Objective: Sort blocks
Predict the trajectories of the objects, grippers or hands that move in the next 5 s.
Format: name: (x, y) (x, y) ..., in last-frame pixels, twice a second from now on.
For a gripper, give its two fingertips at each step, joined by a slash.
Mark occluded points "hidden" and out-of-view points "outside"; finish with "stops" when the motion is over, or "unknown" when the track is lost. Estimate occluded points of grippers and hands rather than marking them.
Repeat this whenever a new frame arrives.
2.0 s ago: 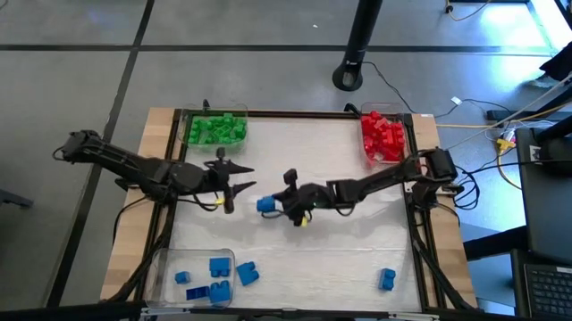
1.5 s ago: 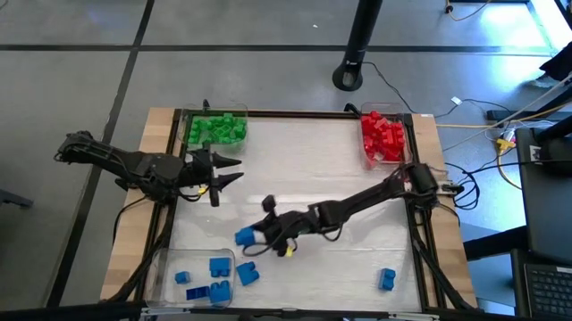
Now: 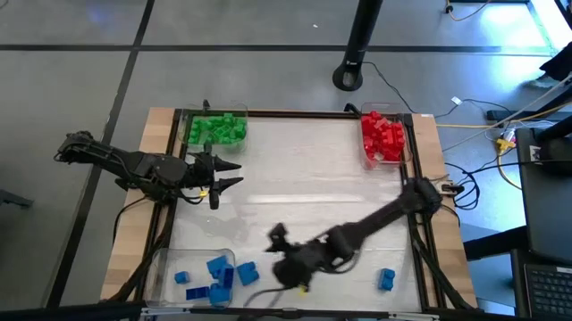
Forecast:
blue block: (387, 279) hidden hidden hidden (387, 279) (382, 276) (373, 274) (364, 273) (356, 272) (353, 269) (347, 265)
robot's left gripper: (241, 167)/(243, 177) (256, 178)/(257, 189) (265, 191)/(265, 203) stops
robot's right gripper: (270, 264)/(262, 251) (340, 268)/(336, 252) (383, 285)/(386, 269) (383, 289)/(391, 276) (398, 297)/(400, 281) (388, 279)/(389, 265) (368, 263)/(366, 250) (367, 261)/(359, 249) (362, 262)/(352, 253) stops

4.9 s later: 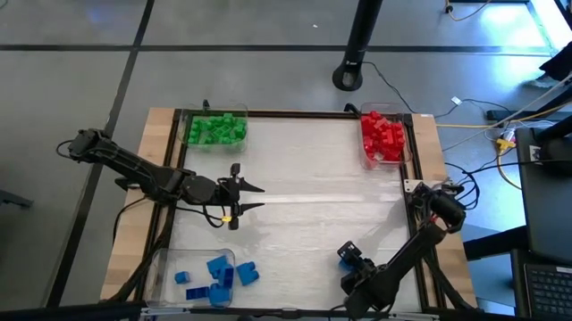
blue block: (348, 265) (346, 266) hidden (348, 260) (348, 261) (346, 260) (319, 258) (276, 256) (234, 254) (217, 257) (213, 261)
robot's left gripper: (264, 192)/(264, 203) (264, 192)/(264, 203) (264, 192)/(264, 203) (264, 193)/(264, 204) (264, 193)/(264, 204) (264, 193)/(264, 204) (260, 193)/(260, 204) (227, 175)/(225, 187) (221, 169)/(220, 181) stops
robot's right gripper: (359, 265)/(350, 254) (355, 268)/(351, 256) (356, 270)/(351, 251) (365, 266)/(350, 247) (361, 267)/(346, 251) (358, 264)/(347, 251) (339, 263)/(331, 248) (283, 255)/(278, 237) (227, 258)/(223, 238) (215, 270)/(211, 249) (211, 275)/(207, 254)

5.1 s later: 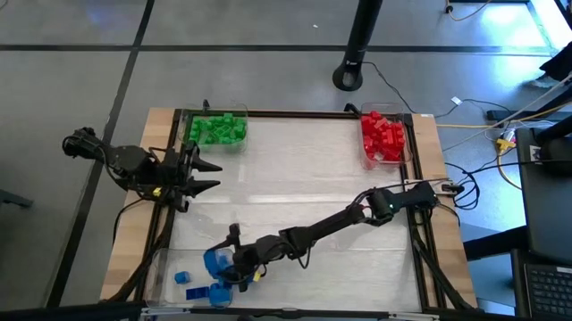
blue block: (213, 261) (213, 261) (208, 267) (202, 273) (195, 273) stops
blue block: (248, 273) (248, 273) hidden hidden (248, 273) (247, 268) (247, 255) (265, 251) (281, 250) (283, 248) (284, 245)
robot's left gripper: (222, 169)/(221, 181) (222, 167)/(221, 179) (223, 165)/(222, 177) (223, 165)/(222, 177) (232, 187)/(230, 198) (240, 195)/(238, 207) stops
robot's right gripper: (210, 272)/(207, 251) (211, 271)/(208, 250) (212, 276)/(209, 255) (214, 282)/(208, 255) (243, 285)/(232, 266) (264, 285)/(256, 266) (249, 284)/(241, 265) (268, 270)/(259, 253) (295, 266)/(282, 252) (292, 261)/(282, 243) (290, 254)/(281, 237)

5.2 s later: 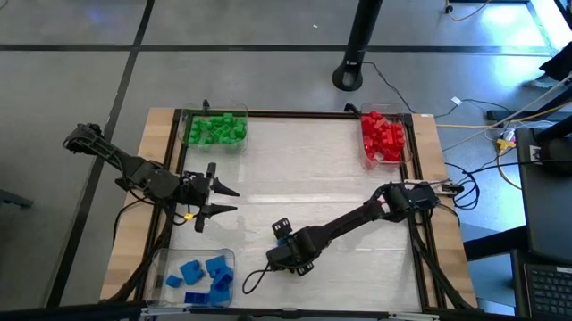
blue block: (284, 243) (282, 243) (278, 245) (274, 246) (272, 245) (272, 243) hidden hidden hidden hidden (262, 248)
robot's left gripper: (240, 196)/(238, 207) (240, 196)/(238, 207) (240, 196)/(238, 207) (240, 196)/(238, 207) (240, 196)/(238, 207) (239, 196)/(238, 208) (239, 196)/(237, 208) (239, 196)/(237, 208) (237, 194)/(235, 206) (228, 187)/(226, 199) (228, 188)/(226, 199)
robot's right gripper: (290, 252)/(282, 236) (289, 250)/(282, 238) (284, 249)/(278, 238) (282, 250)/(277, 242) (278, 252)/(274, 244) (277, 259)/(266, 238) (278, 254)/(269, 238) (277, 254)/(269, 241) (268, 261)/(260, 248) (257, 256)/(254, 250) (266, 266)/(259, 243)

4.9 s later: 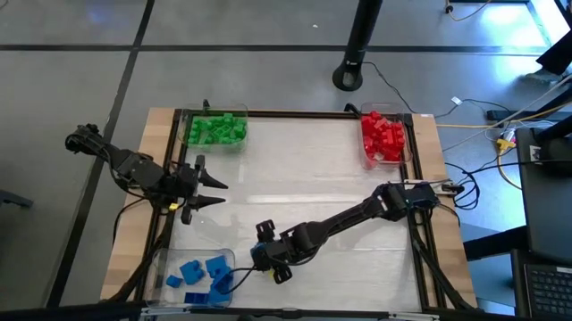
blue block: (262, 249) (263, 247) (261, 249) (260, 252) (257, 253) (253, 253) (232, 260) (215, 269) (209, 269) (204, 270) (203, 271)
robot's right gripper: (264, 262)/(258, 245) (262, 262)/(256, 239) (264, 264)/(259, 240) (264, 265)/(258, 241) (261, 262)/(257, 245) (259, 262)/(253, 244) (237, 267)/(230, 247) (214, 277)/(208, 257) (211, 275)/(205, 251) (215, 275)/(206, 248) (244, 257)/(233, 233)

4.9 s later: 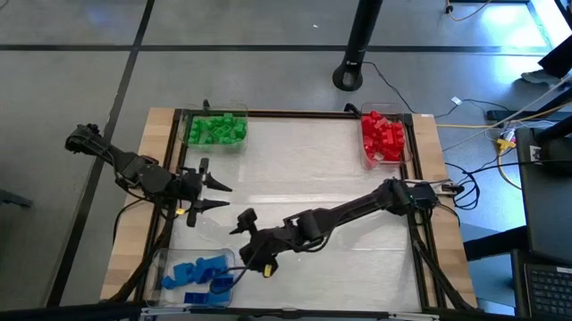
robot's left gripper: (232, 191)/(230, 202) (244, 185)/(243, 189) (244, 182)/(244, 182) (241, 179)/(241, 179) (241, 180)/(241, 180) (241, 178)/(241, 178) (233, 180)/(233, 180) (227, 177)/(227, 178) stops
robot's right gripper: (240, 258)/(230, 234) (257, 250)/(247, 232) (270, 239)/(265, 227) (301, 209)/(299, 199) (328, 184)/(328, 174) (348, 175)/(350, 165) (355, 174)/(357, 165) stops

